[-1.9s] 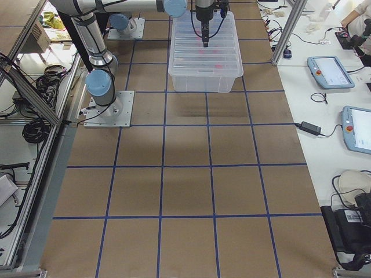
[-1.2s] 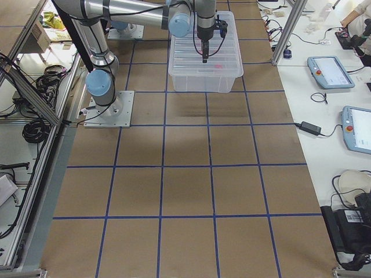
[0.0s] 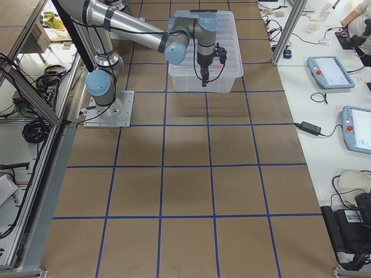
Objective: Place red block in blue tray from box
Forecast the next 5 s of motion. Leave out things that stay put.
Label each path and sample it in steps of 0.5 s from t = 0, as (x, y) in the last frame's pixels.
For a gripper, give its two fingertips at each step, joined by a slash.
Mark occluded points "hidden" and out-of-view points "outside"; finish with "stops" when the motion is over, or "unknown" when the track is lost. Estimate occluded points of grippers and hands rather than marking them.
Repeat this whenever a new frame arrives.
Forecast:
clear plastic box lid: (205, 42) (205, 46) (206, 49) (206, 53) (206, 58) (205, 63) (204, 66) stops
right gripper: (204, 87)/(204, 84) (205, 92)/(205, 89) (205, 96)/(205, 93) (205, 101)/(205, 99) (205, 108)/(205, 105) (203, 114)/(203, 111) (202, 118)/(202, 115) (204, 118)/(204, 115) (209, 111)/(209, 108) (212, 99)/(212, 96) (211, 80)/(211, 77)
left gripper: outside outside outside outside outside outside outside (199, 13)/(199, 11) (199, 22)/(199, 20) (199, 27)/(199, 25) outside

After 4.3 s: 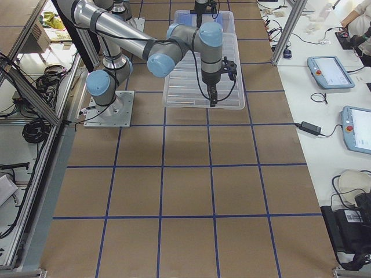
right gripper: (213, 107)/(213, 104) (212, 88)/(212, 85) (210, 71)/(210, 68) (207, 57)/(207, 54) (205, 45)/(205, 42) (206, 45)/(206, 43) (206, 46)/(206, 43) (207, 65)/(207, 63) (208, 87)/(208, 84) (206, 107)/(206, 104) (202, 126)/(202, 123)
left gripper: (199, 27)/(199, 25) outside outside outside (198, 32)/(198, 30) outside outside outside outside outside (201, 11)/(201, 9)

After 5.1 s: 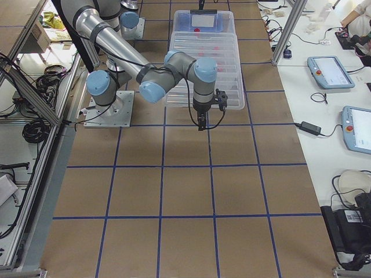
clear plastic box lid: (204, 68) (204, 68) (204, 67) (205, 63) (205, 59) (205, 54) (206, 49) (206, 44) stops
right gripper: (201, 131)/(201, 127) (202, 129)/(202, 126) (203, 126)/(203, 123) (204, 121)/(204, 118) (206, 115)/(206, 113) (206, 109)/(206, 106) (206, 102)/(206, 99) (206, 96)/(206, 93) (208, 94)/(208, 91) (208, 85)/(208, 82) (205, 69)/(205, 66)

